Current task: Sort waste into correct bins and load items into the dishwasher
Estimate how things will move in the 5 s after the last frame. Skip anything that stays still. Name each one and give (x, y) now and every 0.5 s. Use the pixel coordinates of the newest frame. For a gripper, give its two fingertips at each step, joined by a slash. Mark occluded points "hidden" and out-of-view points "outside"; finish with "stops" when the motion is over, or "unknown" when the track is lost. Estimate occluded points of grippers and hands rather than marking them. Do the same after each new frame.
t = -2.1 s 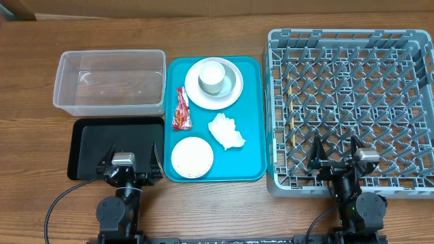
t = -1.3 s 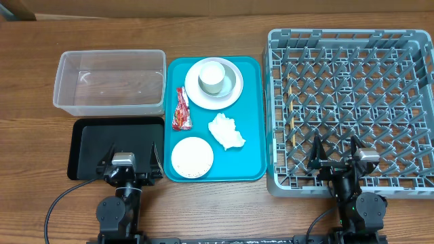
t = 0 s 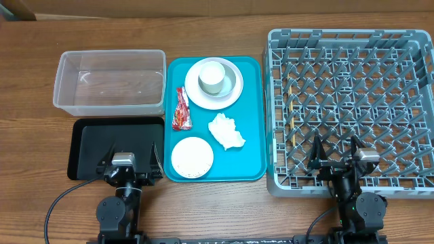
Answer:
robot's left gripper: (116, 144)/(153, 143) (116, 144)/(153, 143) (116, 144)/(153, 143) (116, 144)/(153, 143) (117, 144)/(153, 143) (152, 145)/(182, 158) (169, 132)/(194, 148) (194, 116)/(203, 112) (214, 127)/(226, 128) (201, 118)/(230, 120) (199, 117)/(230, 119)

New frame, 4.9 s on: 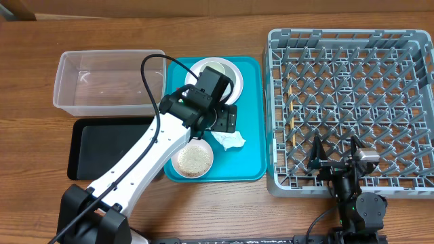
crumpled white napkin: (226, 132) (226, 132) (228, 134) (226, 135) (200, 103) (149, 79) (137, 98) hidden (130, 95) stops
robot's left gripper: (200, 116)/(231, 119) (202, 120)/(228, 123) (209, 128)/(229, 130) (219, 131)/(220, 131) (201, 89)/(201, 89) (134, 68)/(134, 68) (109, 86)/(128, 78) (165, 99)/(165, 98) (183, 119)/(193, 118) (177, 122)/(196, 122) (180, 121)/(194, 120)

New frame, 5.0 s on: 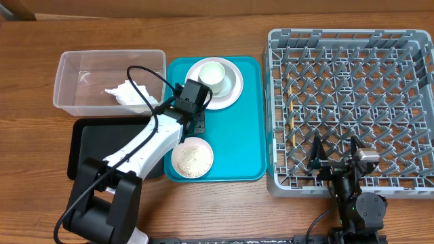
red snack wrapper: hidden hidden hidden hidden hidden (139, 52) (146, 83) hidden hidden hidden (147, 89)
robot's left gripper: (180, 121)/(194, 120) (177, 117)/(189, 116) (179, 117)/(191, 116) (186, 121)/(186, 121) (186, 84)/(186, 84) (144, 76)/(145, 75) (133, 84)/(152, 77) (190, 122)/(190, 122) (225, 166)/(226, 166) (217, 172)/(225, 173) (212, 161)/(222, 162)

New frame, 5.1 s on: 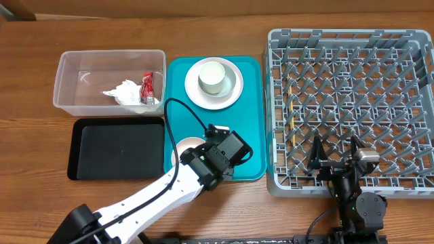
small white bowl: (192, 157) (192, 157) (191, 157) (190, 158) (192, 147) (173, 140) (136, 136) (116, 134) (123, 136) (122, 131) (114, 128)
rice grains: hidden hidden (193, 161) (191, 161) (195, 155) hidden (135, 140) (112, 138) hidden (117, 160) (114, 158)
robot's left gripper: (210, 160)/(219, 161) (206, 162)/(214, 163) (207, 162)/(210, 163) (210, 161)/(210, 161) (215, 150)/(215, 150) (203, 133)/(203, 133) (149, 126)/(149, 125) (132, 123)/(132, 123) (122, 131)/(122, 131) (118, 126)/(118, 126) (107, 125)/(107, 125)

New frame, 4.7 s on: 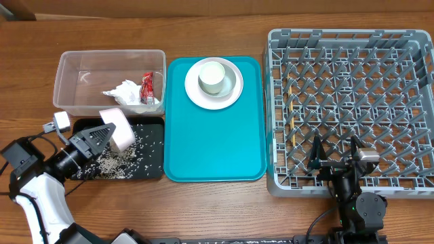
small white bowl: (118, 129) (112, 127) (116, 127) (116, 128) (128, 130) (159, 133) (188, 141) (199, 150) (199, 150) (201, 148) (203, 146)
robot's left gripper: (113, 125)/(113, 125) (107, 123)/(107, 123) (106, 123)/(106, 123) (105, 123)/(105, 123) (108, 125)/(108, 125) (154, 128)/(154, 128) (202, 139)/(202, 139) (218, 152)/(218, 152) (214, 155)/(214, 155) (212, 150)/(212, 150) (206, 145)/(222, 146)

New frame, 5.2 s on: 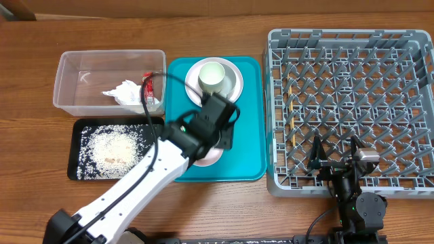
robot's left gripper: (208, 128)/(228, 130) (137, 79)/(174, 66) (99, 86)/(134, 64) stops
robot's right gripper: (317, 137)/(352, 136) (317, 137)/(352, 136) (315, 135)/(349, 132) (329, 141)/(364, 138) (316, 123)/(354, 123) (299, 84)/(312, 84) (242, 71)/(258, 67) (204, 76)/(214, 70) (198, 81)/(208, 75) (204, 86)/(208, 84) (212, 85)/(212, 85)

